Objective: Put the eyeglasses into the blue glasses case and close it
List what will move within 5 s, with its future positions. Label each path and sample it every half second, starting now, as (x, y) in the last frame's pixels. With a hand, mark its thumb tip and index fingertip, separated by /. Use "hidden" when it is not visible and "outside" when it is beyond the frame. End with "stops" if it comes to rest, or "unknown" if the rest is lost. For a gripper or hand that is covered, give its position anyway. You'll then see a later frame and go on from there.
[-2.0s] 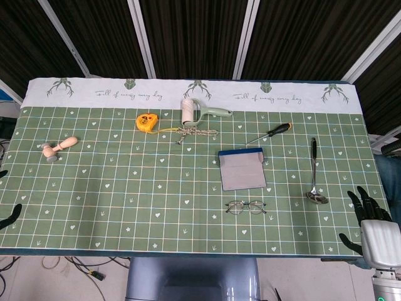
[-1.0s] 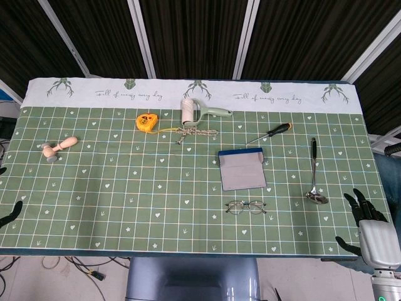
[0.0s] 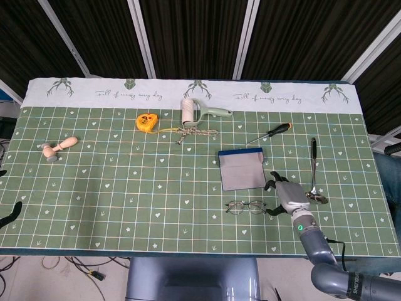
thin-framed eyeglasses: (246, 207) (246, 207) (246, 207) (244, 206) (245, 205) (244, 197) (244, 182) (244, 165) (246, 162) (243, 163) (238, 164)
right robot hand: (266, 210)/(265, 189) (254, 210)/(254, 193) (245, 208)/(247, 196) (244, 205)/(246, 198) (245, 203)/(246, 199) (244, 196)/(246, 194) (242, 183)/(244, 180) (244, 166)/(245, 162) (245, 162)/(247, 159) (243, 163)/(244, 160) (237, 164)/(238, 160)

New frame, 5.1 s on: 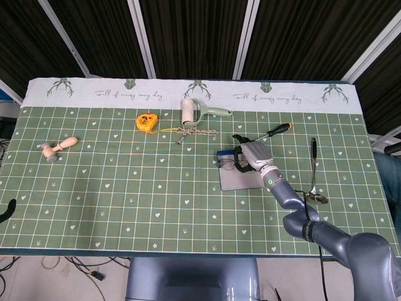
thin-framed eyeglasses: (237, 164) (237, 164) (240, 163) (242, 161) stops
right robot hand: (236, 164)/(237, 161) (236, 163)/(237, 160) (239, 162)/(240, 159) (241, 160)/(243, 157) (245, 160)/(245, 156) (246, 160)/(244, 149) (247, 163)/(242, 143) (248, 168)/(241, 149) (250, 171)/(241, 157) stops

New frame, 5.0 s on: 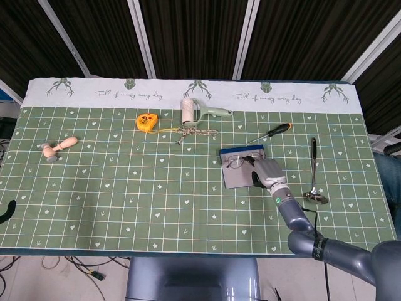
thin-framed eyeglasses: (245, 161) (245, 156) (246, 155) (246, 155) (246, 155) (246, 155) (246, 155) (246, 155) (246, 155) (246, 154) (244, 150)
blue glasses case: (244, 167) (245, 166) (246, 166) (246, 166) (246, 166) (246, 166) (246, 166) (246, 166) (246, 166) (245, 164) (244, 158)
right robot hand: (253, 172)/(243, 158) (253, 167)/(244, 153) (253, 166)/(245, 150) (254, 174)/(248, 151) (254, 186)/(248, 159) (254, 188)/(249, 162) (254, 188)/(248, 164) (254, 187)/(249, 166) (253, 186)/(249, 167) (252, 184)/(249, 167) (251, 176)/(248, 166)

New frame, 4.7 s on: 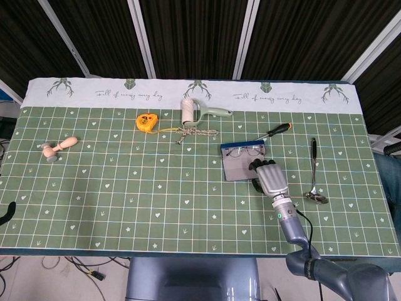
thin-framed eyeglasses: (244, 151) (243, 149) (242, 147) (242, 147) (242, 148) (238, 153) (229, 166) (221, 170) hidden hidden hidden
blue glasses case: (244, 161) (243, 156) (242, 152) (241, 151) (241, 152) (237, 156) (228, 166) (220, 169) (216, 167) stops
right robot hand: (253, 179)/(250, 169) (250, 173)/(246, 163) (246, 166)/(243, 158) (243, 163)/(242, 158) (241, 165)/(241, 161) (237, 170)/(237, 166) (230, 177)/(228, 172) (222, 176)/(220, 169) (219, 172)/(216, 162) (219, 168)/(216, 158) (219, 167)/(215, 156)

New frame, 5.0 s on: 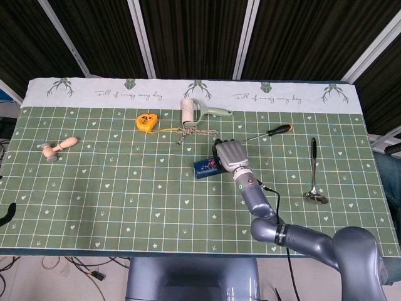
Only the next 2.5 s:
right robot hand: (219, 167)/(216, 157) (217, 173)/(209, 153) (217, 175)/(209, 153) (242, 181)/(233, 152) (291, 206)/(291, 171) (335, 230)/(342, 189)

